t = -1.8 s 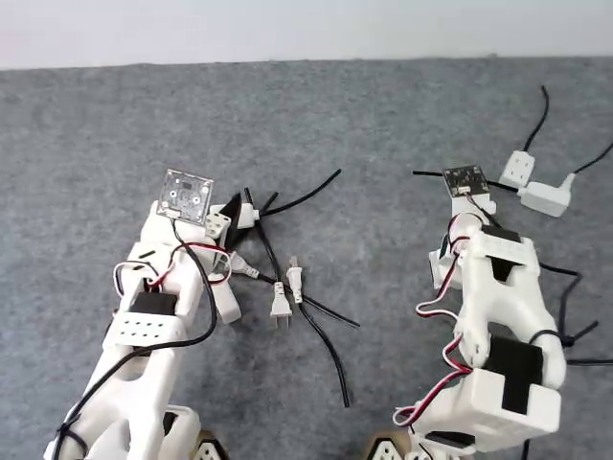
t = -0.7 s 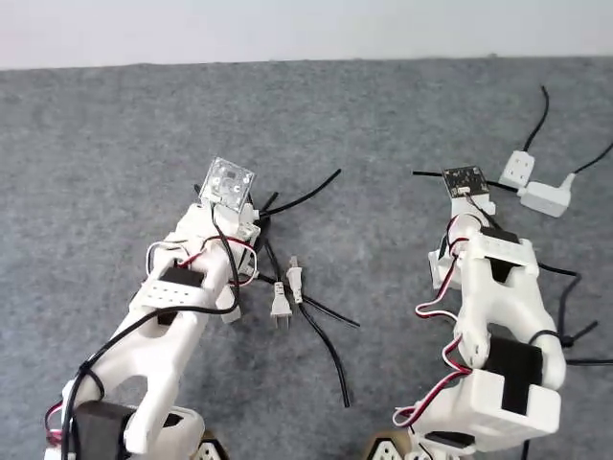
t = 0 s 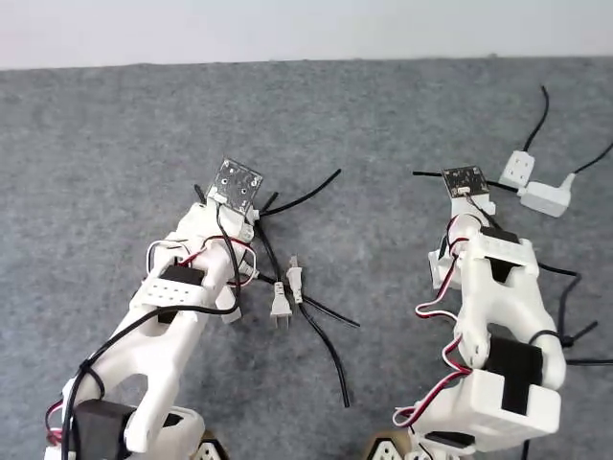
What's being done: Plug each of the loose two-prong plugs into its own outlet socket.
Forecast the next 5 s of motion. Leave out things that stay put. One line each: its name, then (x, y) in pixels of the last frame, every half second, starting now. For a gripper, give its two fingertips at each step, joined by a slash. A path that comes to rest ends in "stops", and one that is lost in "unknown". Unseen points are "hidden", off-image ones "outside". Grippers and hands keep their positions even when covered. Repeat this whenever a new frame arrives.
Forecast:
left gripper: (241, 212)/(262, 220) (241, 211)/(269, 223) (240, 210)/(275, 225) (234, 233)/(273, 250) (228, 236)/(270, 254) (221, 234)/(267, 251) stops

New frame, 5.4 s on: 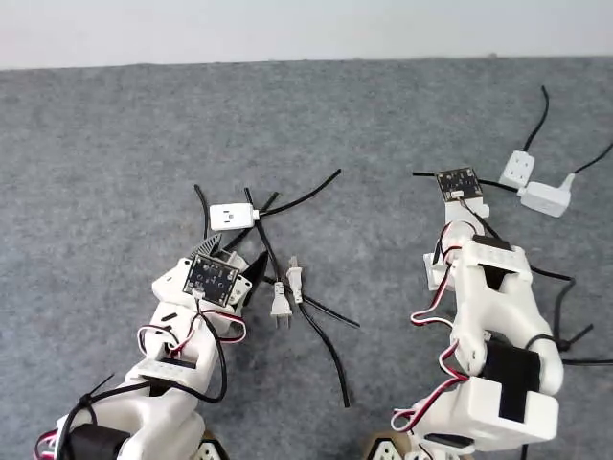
left gripper: (221, 234)/(267, 251) (221, 234)/(267, 251) (221, 234)/(267, 251) (221, 234)/(267, 251) (221, 234)/(267, 251) (221, 234)/(267, 251) (221, 234)/(267, 251) (216, 230)/(264, 245) (166, 210)/(217, 217) (122, 168)/(184, 172) (127, 203)/(188, 214)
right gripper: (444, 286)/(465, 284) (444, 286)/(465, 284) (444, 286)/(465, 284) (444, 286)/(465, 284) (444, 286)/(465, 284) (444, 286)/(465, 284) (444, 286)/(465, 284) (442, 285)/(462, 283) (435, 262)/(459, 258) (447, 229)/(477, 222) (449, 253)/(482, 245)

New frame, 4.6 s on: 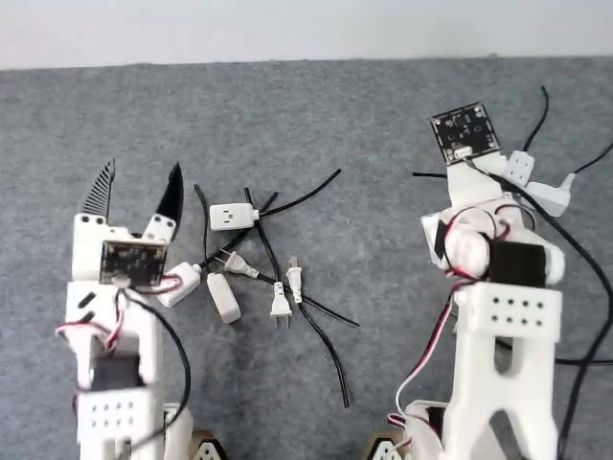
left gripper: (114, 159)/(178, 162) (130, 214)/(190, 227) (123, 261)/(182, 274) (39, 264)/(96, 252) (42, 246)/(49, 245) (95, 251)/(119, 255) (148, 255)/(189, 265) (169, 265)/(211, 275) (163, 265)/(201, 273) stops
right gripper: (450, 222)/(482, 215) (449, 261)/(482, 253) (447, 296)/(482, 288) (452, 307)/(488, 303) (464, 296)/(499, 291) (435, 297)/(468, 290) (406, 299)/(436, 290) (363, 297)/(389, 283) (310, 297)/(334, 273) (298, 286)/(319, 267) (290, 290)/(311, 271)

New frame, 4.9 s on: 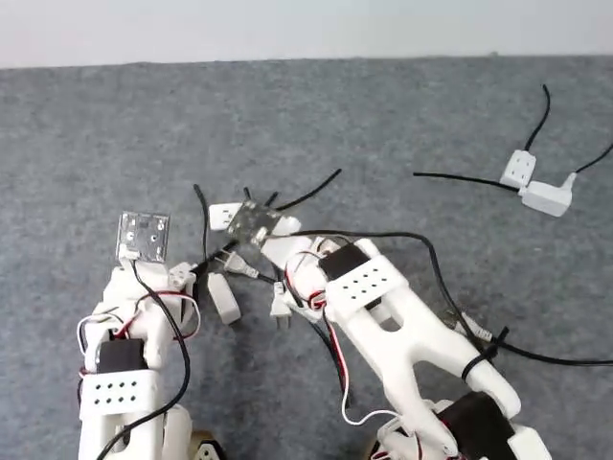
right gripper: (290, 289)/(311, 270) (289, 290)/(309, 274) (288, 290)/(306, 278) (293, 288)/(306, 279) (298, 283)/(311, 274) (307, 256)/(320, 246) (323, 254)/(336, 244) (320, 296)/(333, 287) (314, 315)/(326, 305) (318, 326)/(331, 316) (324, 333)/(338, 322)

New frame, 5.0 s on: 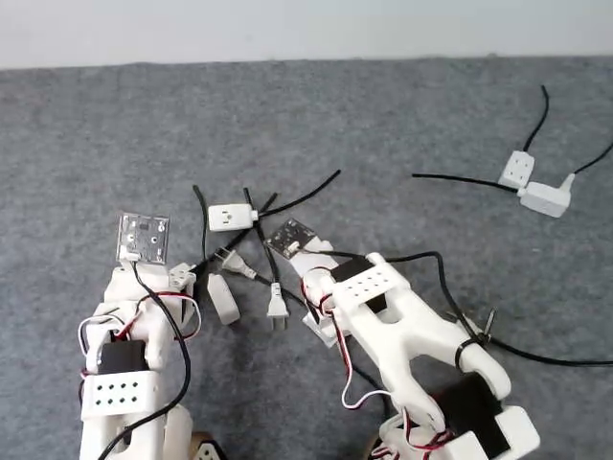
left gripper: (160, 270)/(198, 278) (160, 270)/(198, 278) (160, 270)/(198, 278) (160, 270)/(198, 278) (160, 270)/(198, 278) (160, 270)/(198, 278) (170, 261)/(217, 270) (180, 252)/(236, 262) (197, 257)/(251, 291) (201, 259)/(256, 297) (212, 266)/(266, 309)
right gripper: (324, 333)/(338, 322) (333, 314)/(348, 304) (339, 297)/(355, 289) (342, 287)/(361, 280) (345, 296)/(361, 289) (351, 292)/(365, 286) (322, 291)/(334, 282) (292, 289)/(304, 279) (267, 308)/(275, 297) stops

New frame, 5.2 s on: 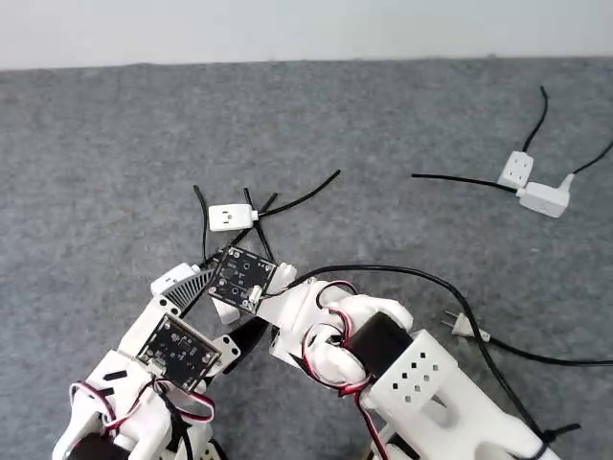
left gripper: (216, 269)/(270, 314) (214, 266)/(266, 307) (211, 263)/(262, 300) (211, 262)/(262, 298) (216, 266)/(267, 304) (220, 271)/(273, 310) (225, 273)/(278, 310) (224, 273)/(277, 310) (221, 272)/(274, 310) stops
right gripper: (269, 313)/(277, 303) (270, 313)/(278, 303) (271, 313)/(279, 303) (273, 313)/(280, 302) (274, 312)/(282, 301) (276, 311)/(284, 300) (281, 303)/(289, 293) (280, 302)/(288, 292) (275, 306)/(283, 296) (267, 319)/(275, 309) (273, 316)/(280, 305)

